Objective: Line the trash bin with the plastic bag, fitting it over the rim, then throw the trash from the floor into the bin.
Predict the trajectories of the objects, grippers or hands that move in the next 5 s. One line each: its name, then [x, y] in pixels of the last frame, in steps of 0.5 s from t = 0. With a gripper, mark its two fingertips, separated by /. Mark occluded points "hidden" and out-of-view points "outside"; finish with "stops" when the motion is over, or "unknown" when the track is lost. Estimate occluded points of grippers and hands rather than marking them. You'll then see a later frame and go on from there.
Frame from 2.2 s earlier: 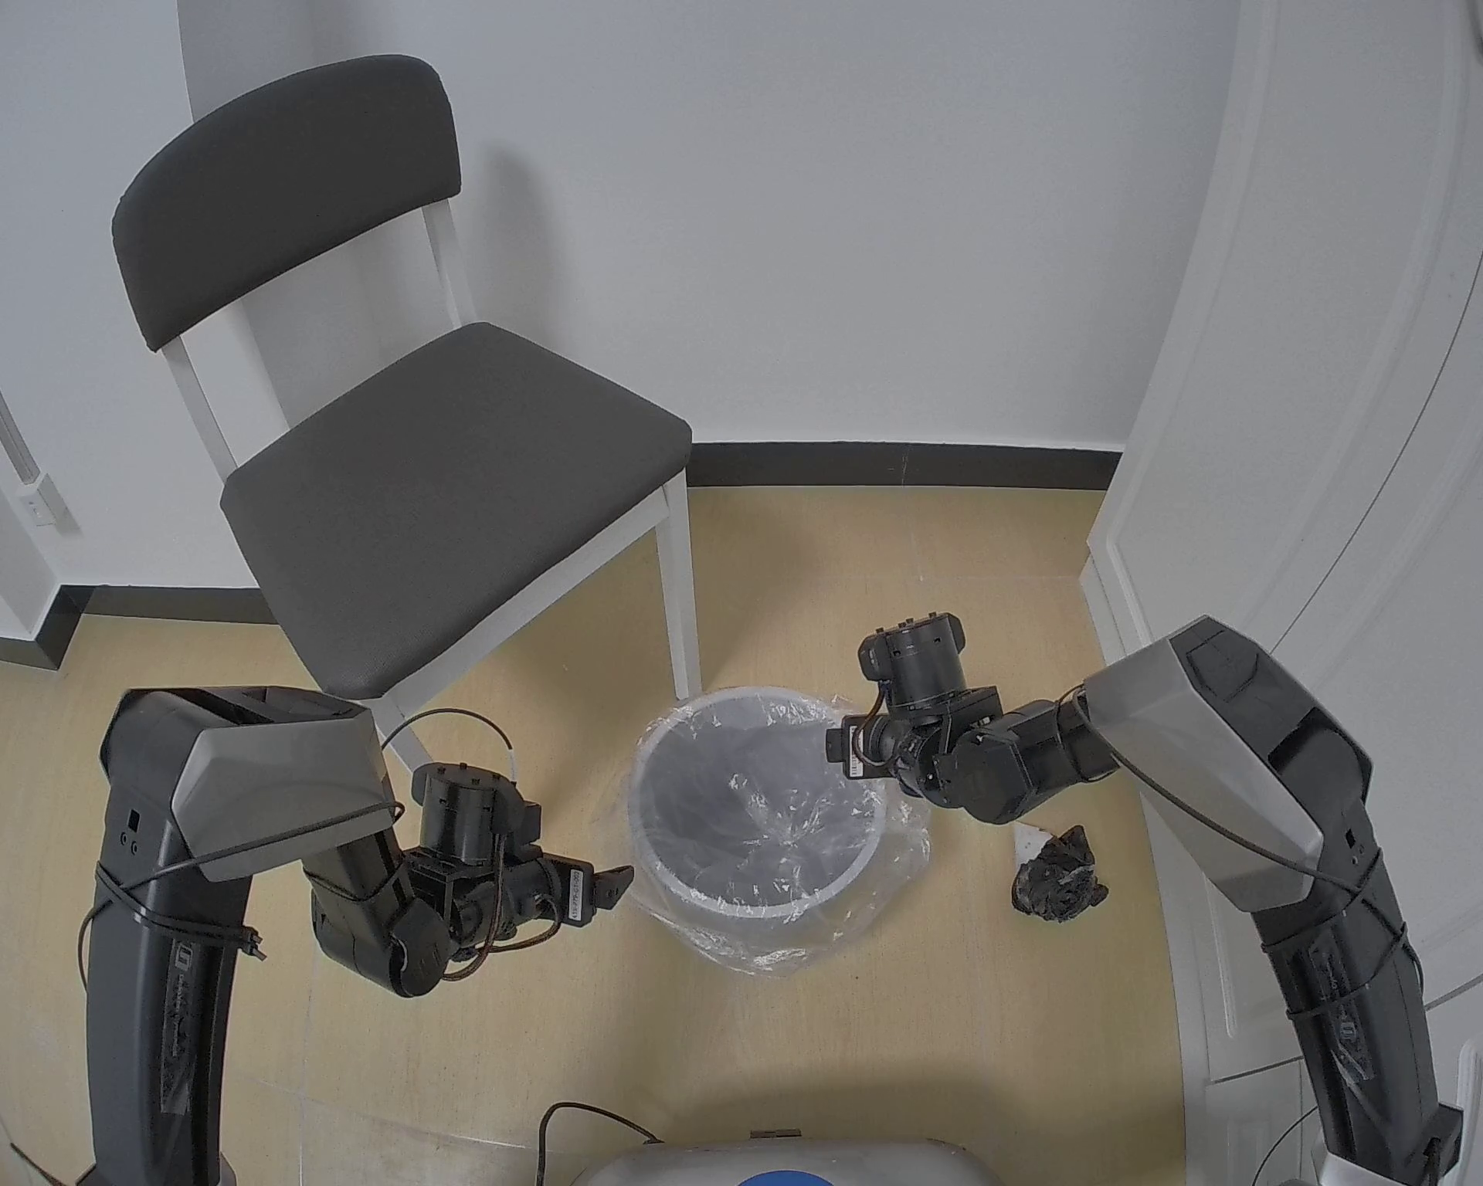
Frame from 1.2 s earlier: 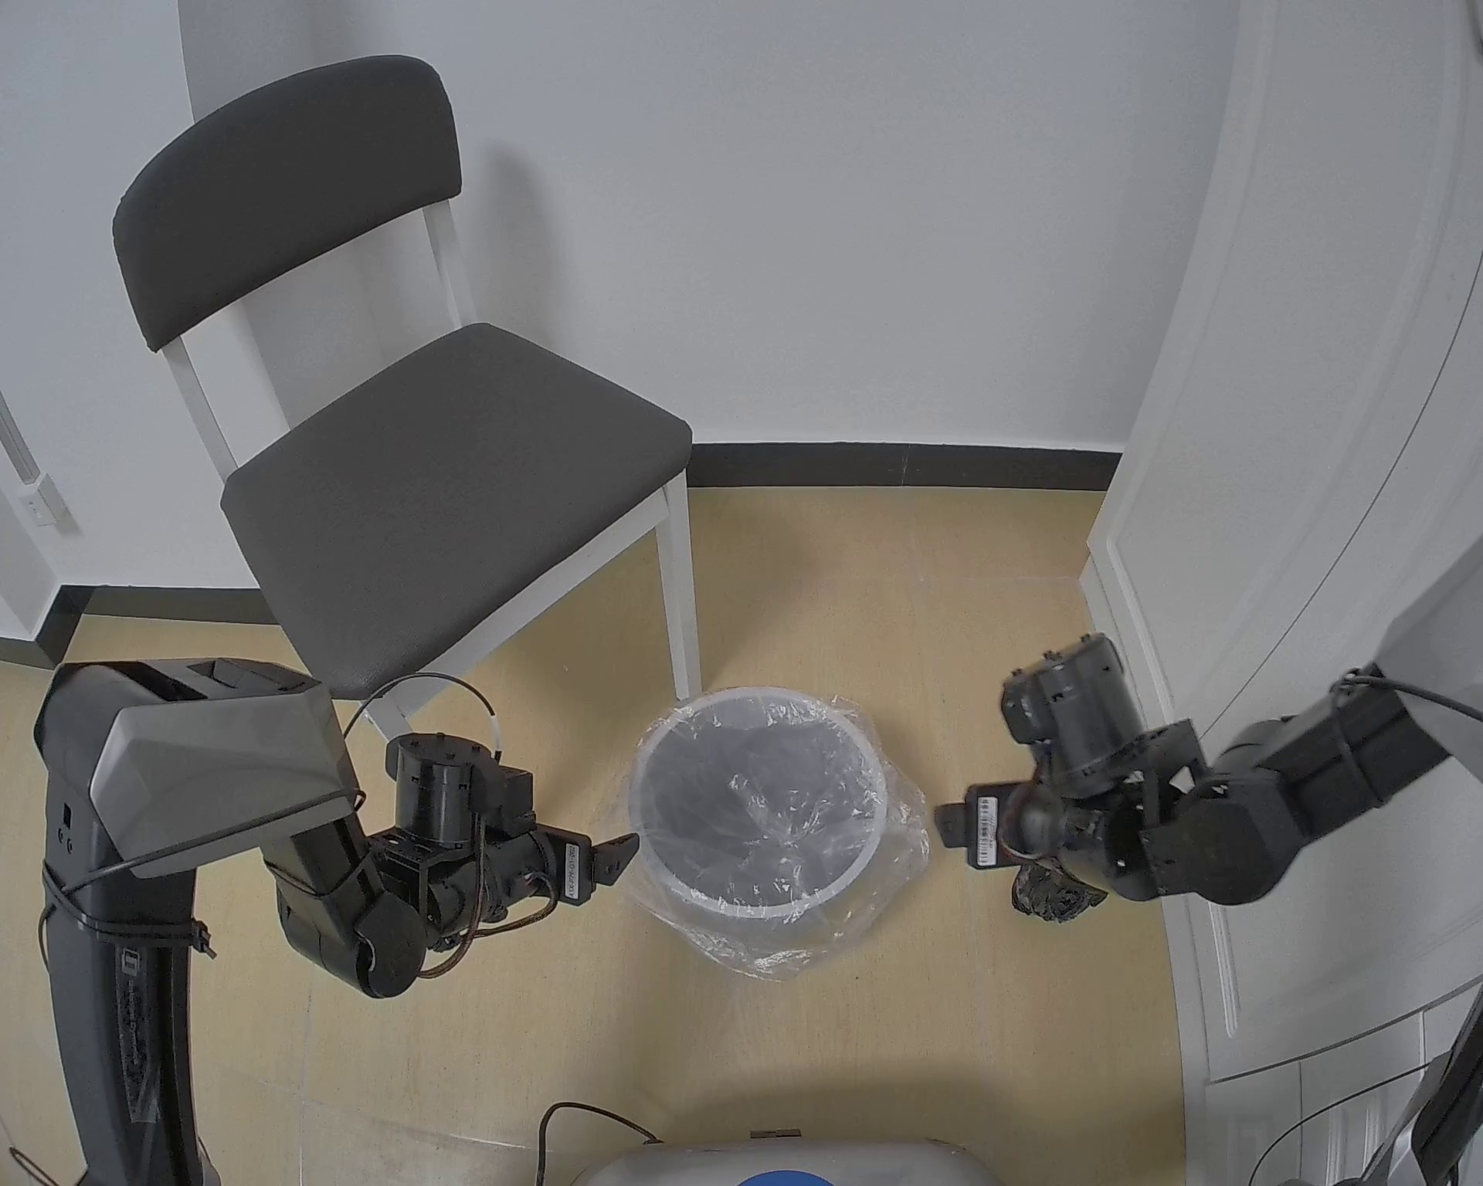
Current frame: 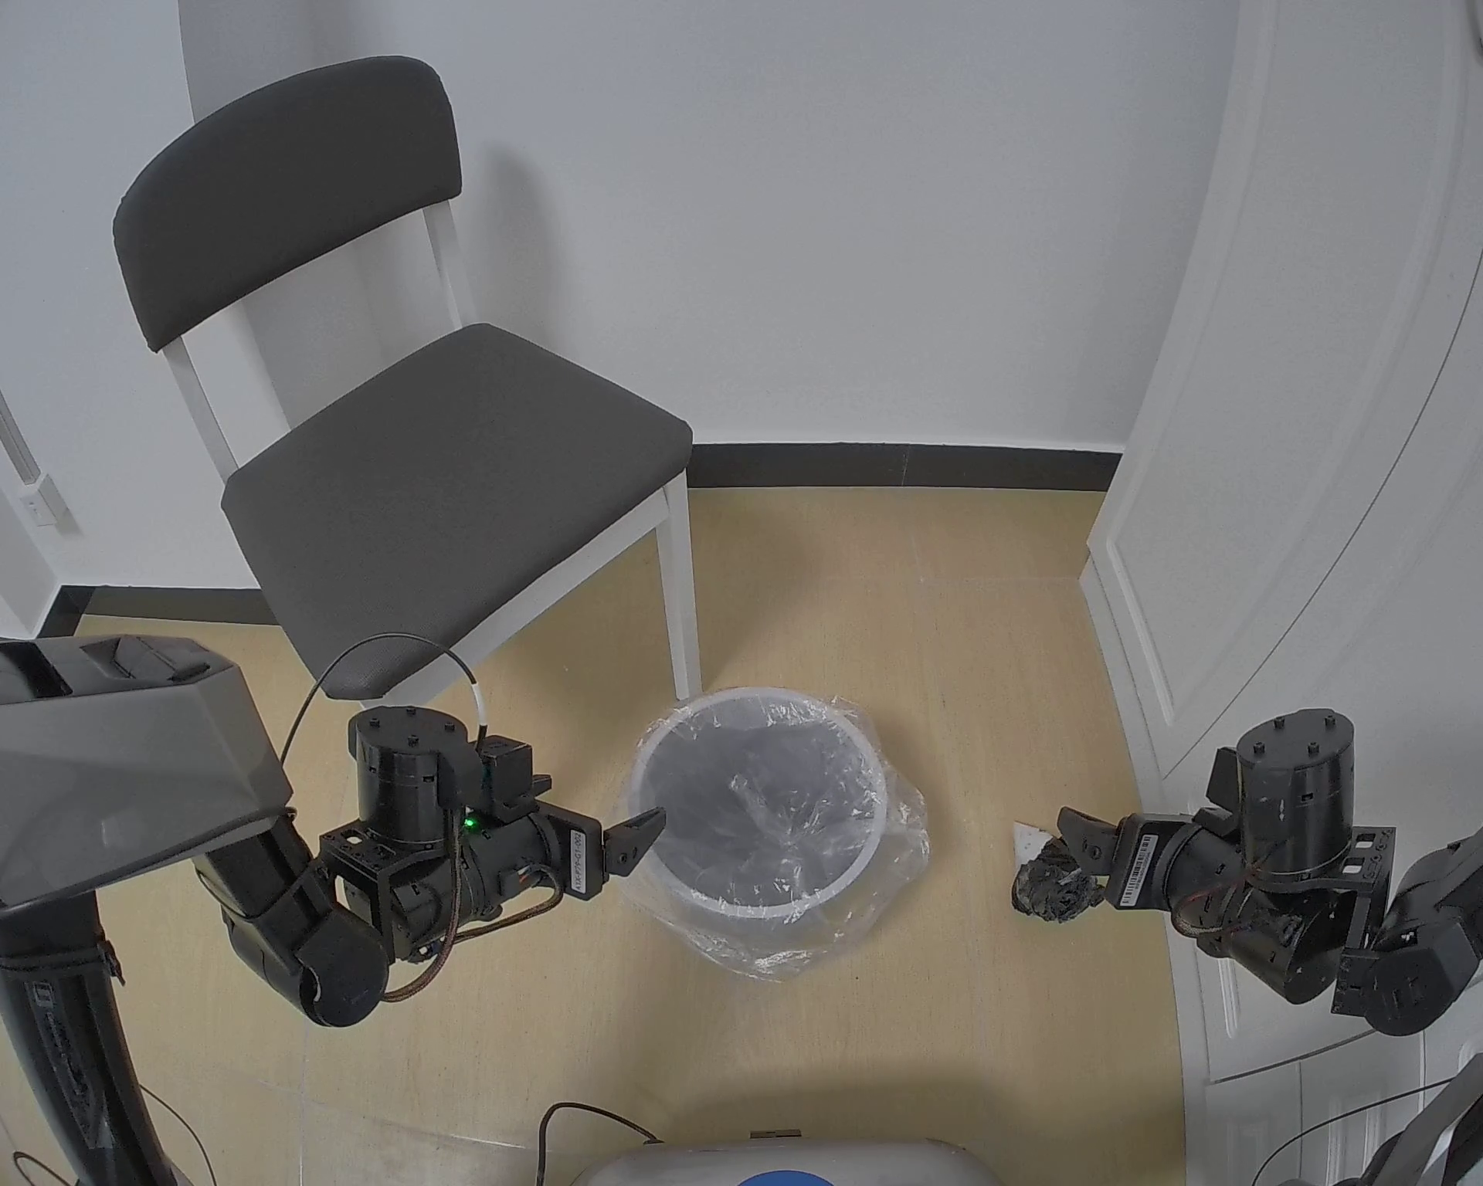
robot's left gripper: [548, 783]/[658, 817] [551, 776]/[663, 812] [554, 775]/[667, 812] [557, 776]/[670, 813] [577, 782]/[692, 824] [649, 862]/[758, 925] [712, 805]/[814, 857] [772, 815]/[865, 858] [814, 844]/[864, 865] [836, 872]/[842, 874] [849, 909]/[854, 912]
robot's right gripper: [1071, 814]/[1183, 821] [1061, 826]/[1175, 828] [1053, 838]/[1168, 836] [1050, 840]/[1166, 838] [1043, 850]/[1160, 845] [1047, 871]/[1166, 849] [1096, 876]/[1204, 837] [1114, 863]/[1219, 828] [1119, 858]/[1223, 827] [1119, 862]/[1223, 830] [1114, 871]/[1218, 837]

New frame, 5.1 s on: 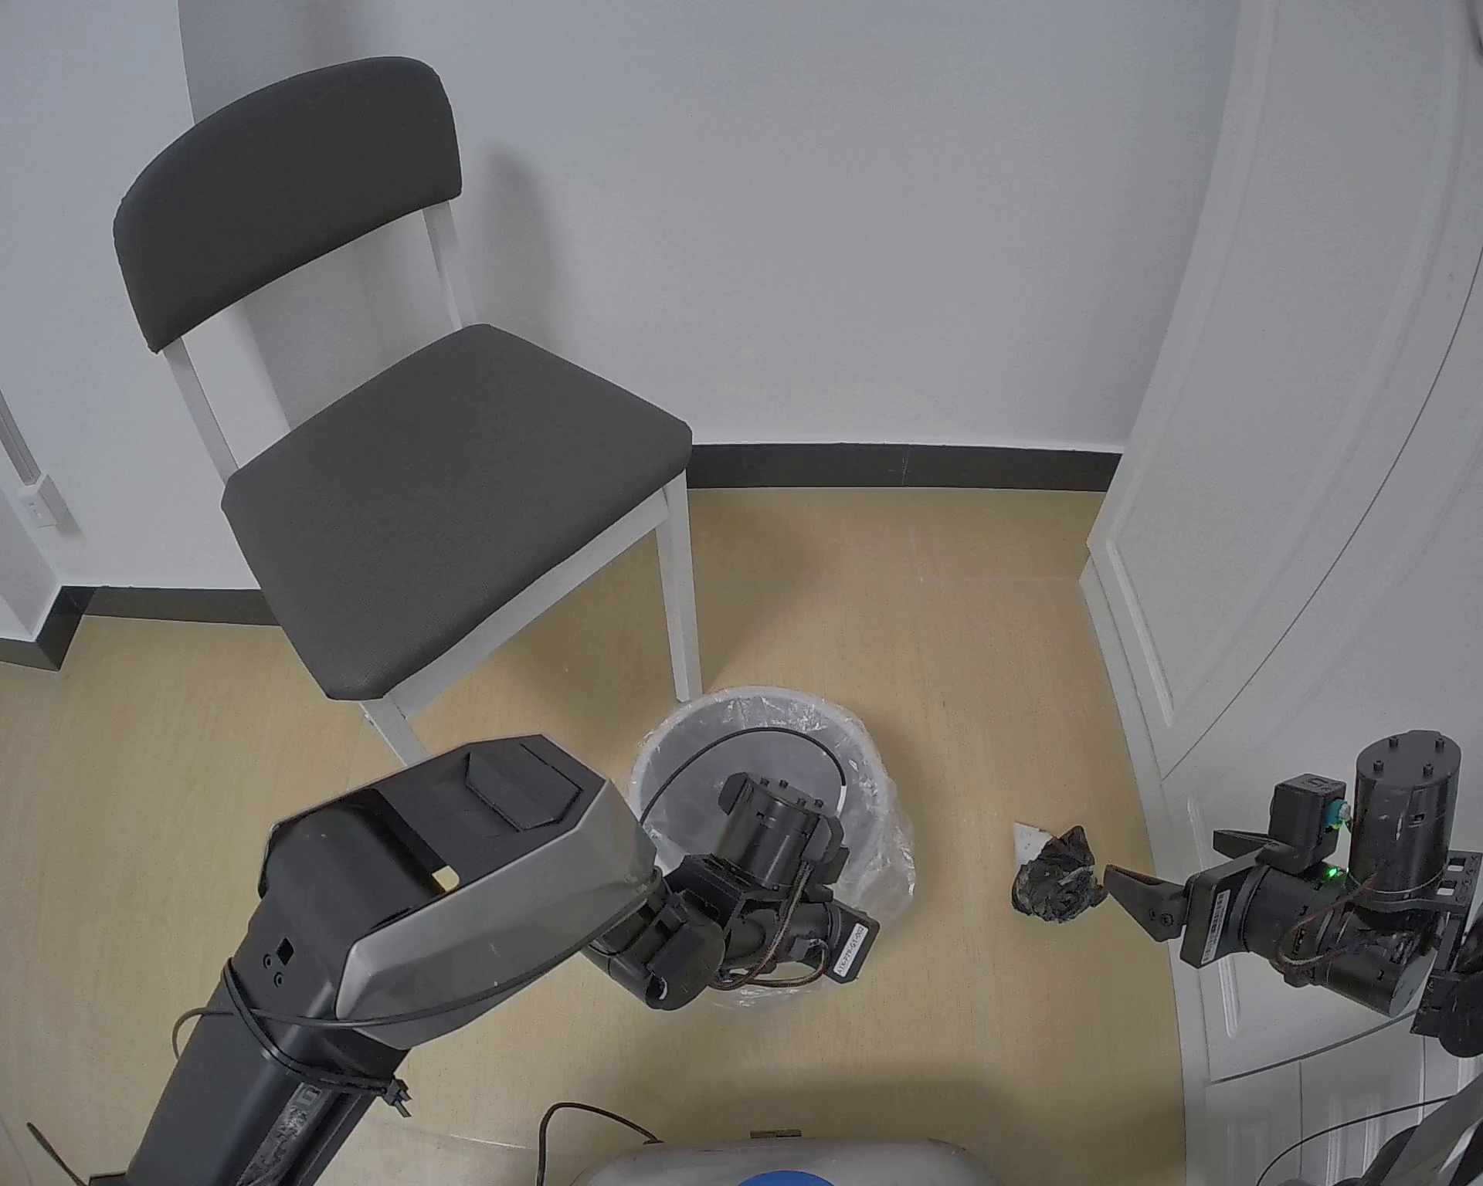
clear plastic bag: [767, 834] [767, 834] [755, 815] [750, 812] [744, 808] stops
robot's left gripper: [852, 915]/[857, 918] [857, 920]/[863, 922] [811, 904]/[896, 944] [768, 921]/[865, 967] [713, 910]/[814, 953] [683, 898]/[780, 933] [681, 886]/[773, 914] [648, 900]/[744, 935] [605, 895]/[705, 933] [578, 848]/[681, 880] [555, 823]/[657, 855]
robot's right gripper: [1113, 873]/[1217, 839] [1111, 876]/[1215, 842] [1111, 879]/[1215, 844] [1106, 888]/[1210, 852] [1055, 922]/[1162, 883] [1041, 951]/[1147, 910] [1002, 935]/[1108, 901] [877, 930]/[982, 895] [761, 933]/[865, 895] [785, 900]/[882, 871] [832, 887]/[926, 862]

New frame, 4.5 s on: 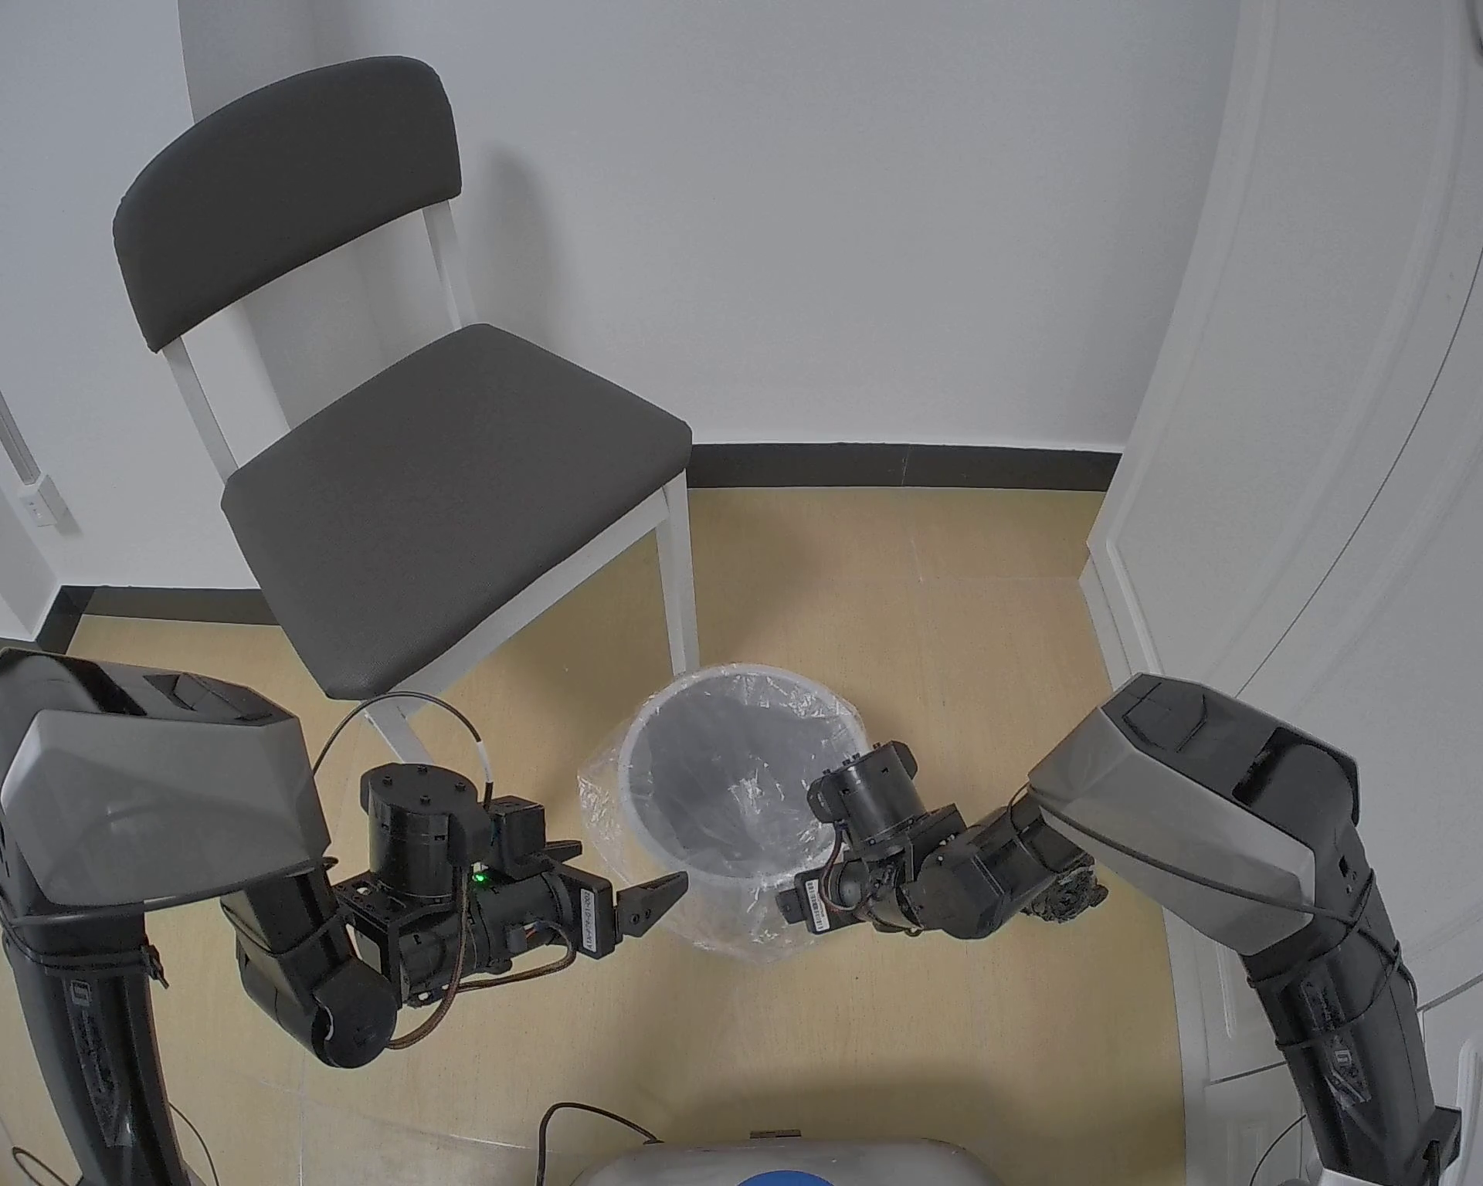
crumpled black trash with white tissue: [1057, 873] [1057, 873] [1057, 873] [1057, 873] [1057, 873] [1057, 873] [1057, 873] [1057, 873] [1057, 873] [1051, 888] [1071, 839]
robot's left gripper: [578, 848]/[681, 880] [555, 823]/[657, 855] [541, 799]/[642, 836] [530, 814]/[634, 866] [492, 773]/[605, 818] [472, 762]/[587, 806] [439, 750]/[556, 793] [412, 732]/[529, 770] stops
robot's right gripper: [785, 900]/[882, 871] [832, 887]/[926, 862] [849, 899]/[949, 868] [928, 878]/[1043, 837] [1053, 850]/[1169, 813] [1114, 867]/[1223, 824] [1065, 855]/[1161, 837] [1039, 784]/[1124, 783] [1055, 838]/[1132, 841] [1036, 875]/[1109, 878] [1069, 876]/[1073, 877]

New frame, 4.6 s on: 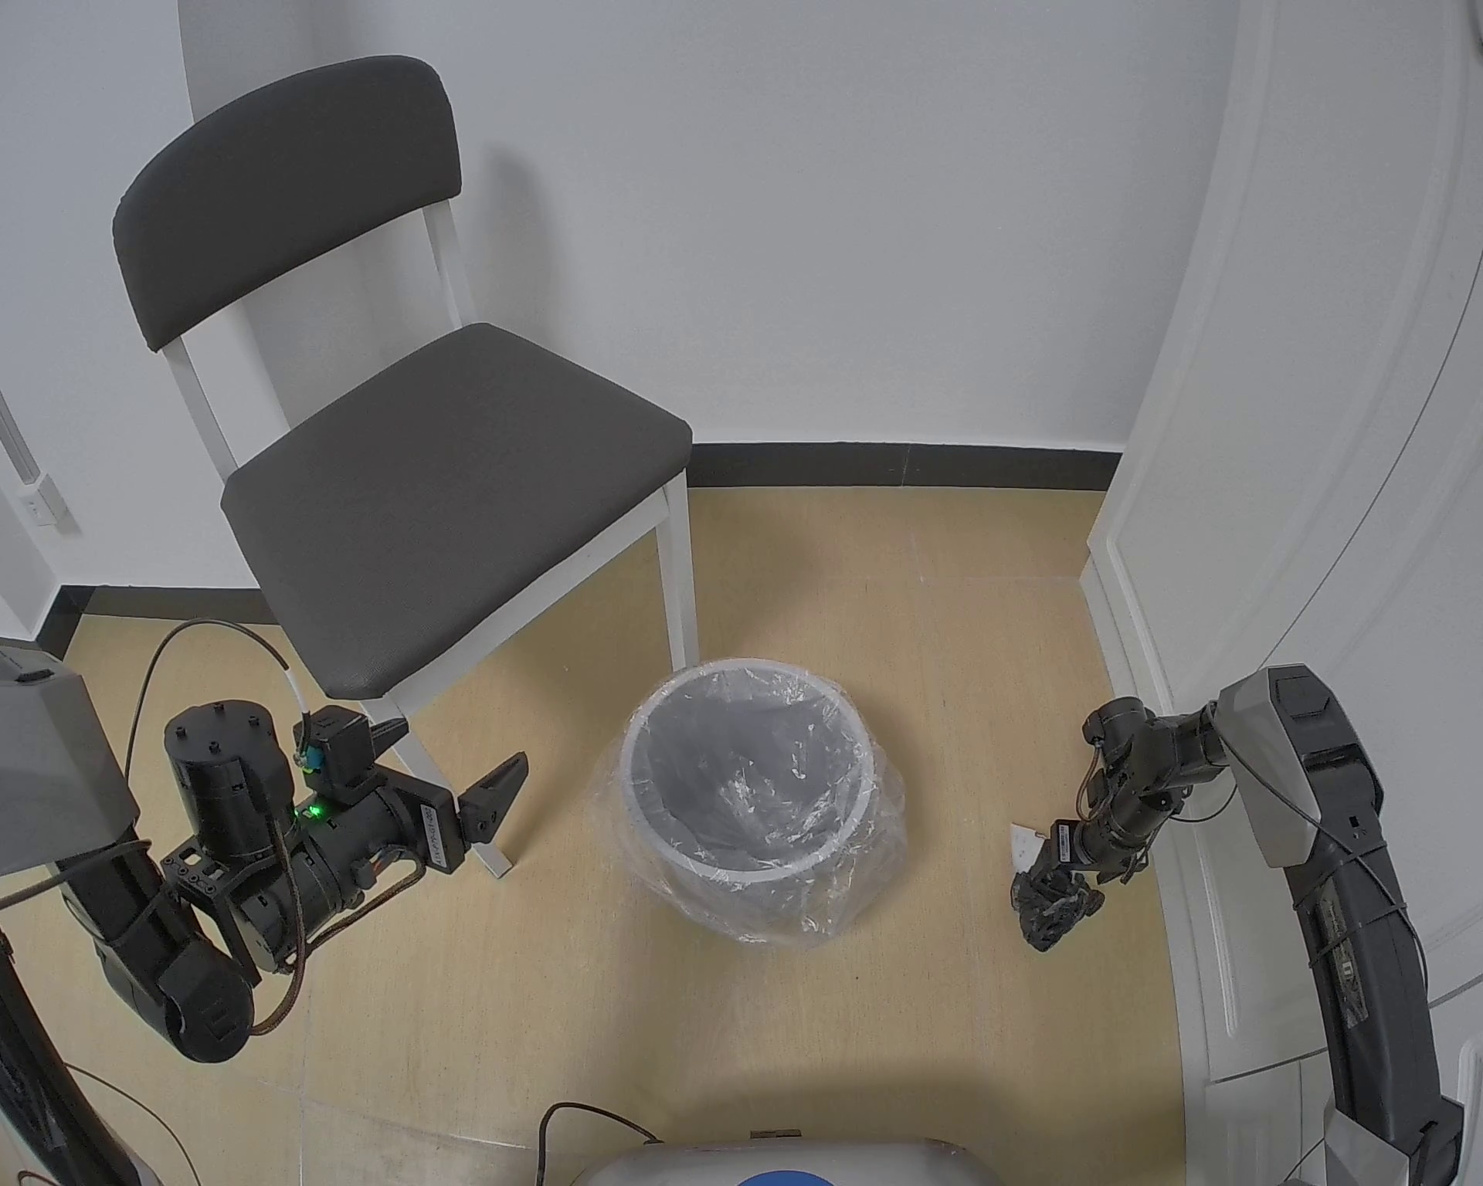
crumpled black trash with white tissue: [1050, 892] [1077, 826] [1104, 761] [1128, 698] [1121, 625] [984, 548] [818, 625] [751, 744] [725, 774] [774, 801] [774, 801]
robot's left gripper: [405, 728]/[519, 763] [407, 725]/[522, 759] [404, 713]/[521, 749] [392, 700]/[514, 741] [385, 694]/[508, 739] [371, 681]/[492, 720] [356, 674]/[473, 705] [351, 673]/[466, 702] [340, 667]/[454, 694] [342, 670]/[456, 697] [316, 623]/[431, 647]
robot's right gripper: [1041, 877]/[1101, 879] [1070, 869]/[1073, 870] [1111, 764]/[1115, 764] [1211, 636]/[1214, 632] [1180, 583]/[1181, 575] [1005, 513]/[1003, 506] [839, 588]/[836, 581] [768, 705]/[765, 700] [746, 750]/[737, 729] [756, 781]/[716, 679] [821, 468]/[904, 356]

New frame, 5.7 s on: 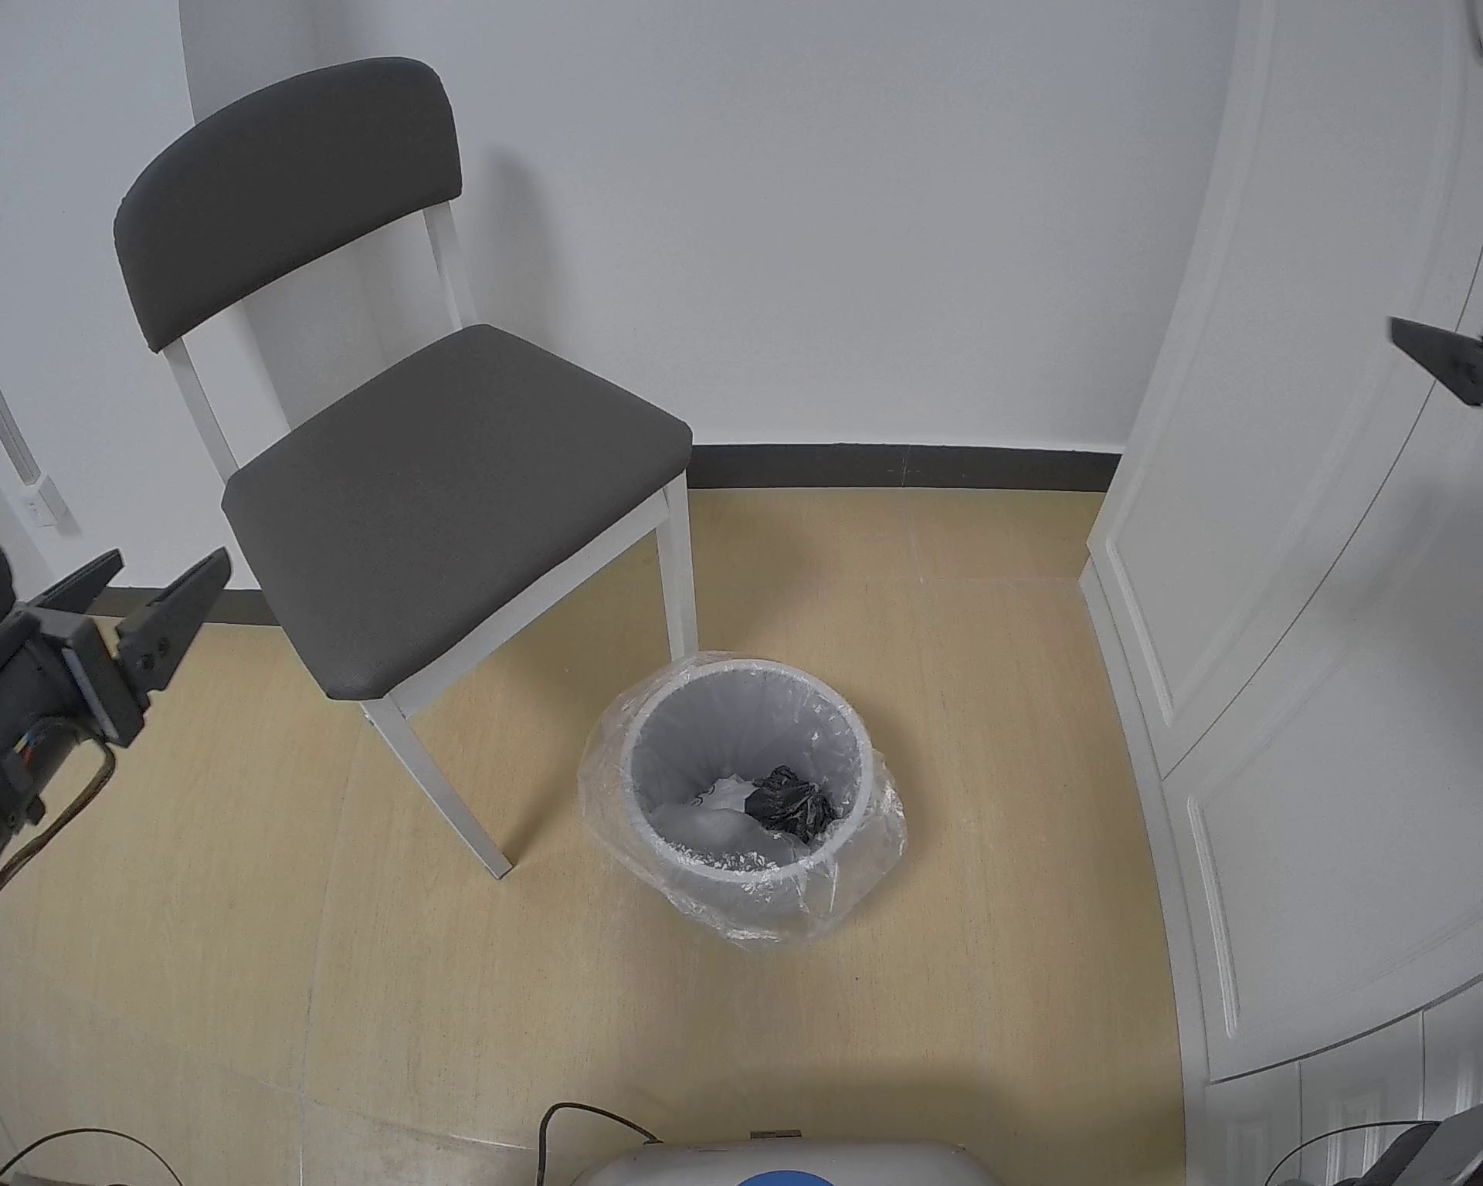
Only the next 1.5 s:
robot's left gripper: [117, 560]/[220, 561] outside/[35, 739] [13, 942]/[110, 990] [60, 999]/[161, 1042]
robot's right gripper: [1401, 332]/outside outside [1410, 983]/outside [1400, 990]/[1475, 942]

